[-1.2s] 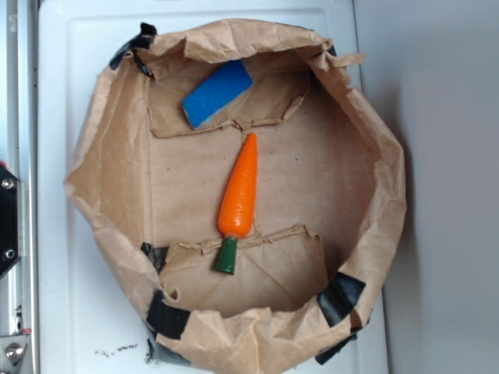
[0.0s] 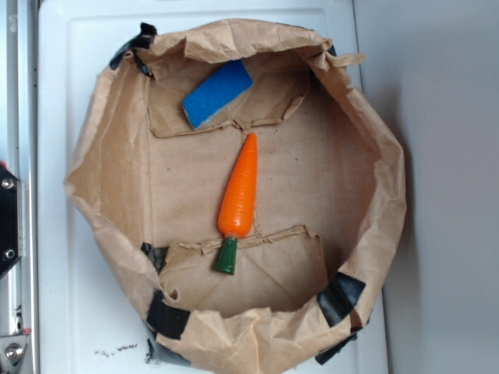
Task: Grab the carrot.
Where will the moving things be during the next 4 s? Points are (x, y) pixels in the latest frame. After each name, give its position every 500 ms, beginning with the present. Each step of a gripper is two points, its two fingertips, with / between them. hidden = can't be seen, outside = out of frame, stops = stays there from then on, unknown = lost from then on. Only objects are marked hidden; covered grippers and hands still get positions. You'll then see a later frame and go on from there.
black robot gripper: outside (97, 168)/(129, 261) (134, 170)/(170, 261) (170, 173)/(212, 261) (170, 173)/(212, 261) (196, 170)/(249, 251) (208, 178)/(251, 233) (220, 185)/(254, 215) (223, 192)/(251, 206)

